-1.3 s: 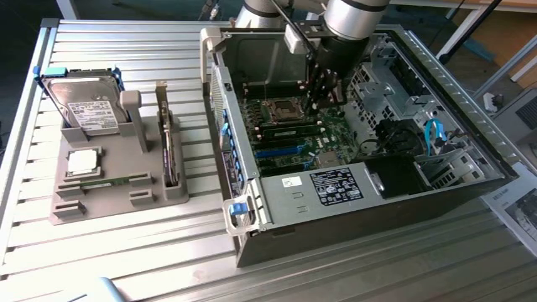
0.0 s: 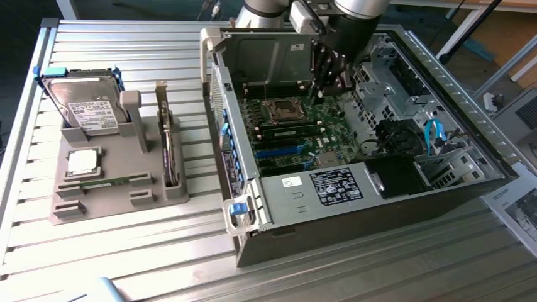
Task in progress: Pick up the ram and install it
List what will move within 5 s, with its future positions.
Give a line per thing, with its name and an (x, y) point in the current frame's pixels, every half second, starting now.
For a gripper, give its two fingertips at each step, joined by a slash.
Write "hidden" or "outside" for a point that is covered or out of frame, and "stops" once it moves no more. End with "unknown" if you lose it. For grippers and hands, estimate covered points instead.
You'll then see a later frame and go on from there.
black robot gripper: (313, 102)/(315, 105) (314, 99)/(316, 102) (316, 96)/(317, 99) (317, 93)/(319, 96) (319, 90)/(320, 93) (318, 88)/(320, 92) (318, 87)/(320, 91) (318, 87)/(320, 91) (320, 87)/(322, 91) (325, 87)/(327, 90) (335, 87)/(337, 90)

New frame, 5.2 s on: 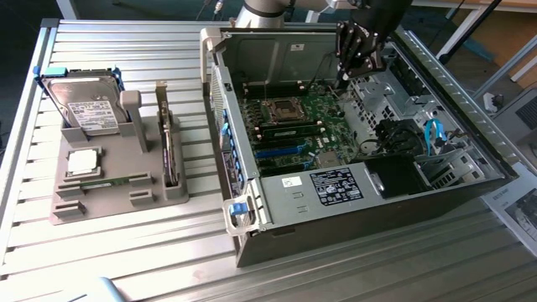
black robot gripper: (339, 86)/(341, 90) (338, 88)/(340, 92) (338, 90)/(340, 94) (337, 92)/(339, 95) (337, 94)/(338, 97) (336, 97)/(337, 100) (334, 100)/(336, 103) (333, 103)/(334, 106) (331, 105)/(333, 109) (330, 108)/(331, 111) (328, 112)/(329, 115)

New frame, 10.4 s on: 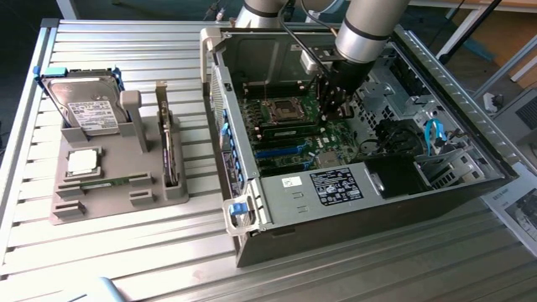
black robot gripper: (318, 123)/(320, 127) (318, 123)/(320, 127) (318, 123)/(320, 127) (318, 124)/(320, 127) (318, 124)/(320, 127) (318, 124)/(320, 128) (319, 123)/(320, 126) (319, 122)/(321, 125) (320, 121)/(321, 124) (314, 121)/(315, 125) (307, 122)/(309, 125)

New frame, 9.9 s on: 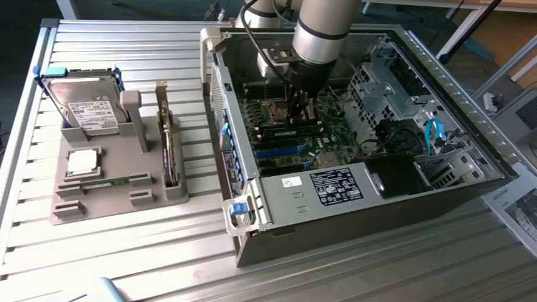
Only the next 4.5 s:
black robot gripper: (289, 125)/(289, 128) (289, 125)/(289, 128) (289, 125)/(289, 129) (289, 126)/(289, 129) (289, 125)/(289, 128) (289, 123)/(290, 126) (290, 121)/(291, 124) (283, 121)/(284, 124) (275, 121)/(276, 125) (271, 122)/(272, 125)

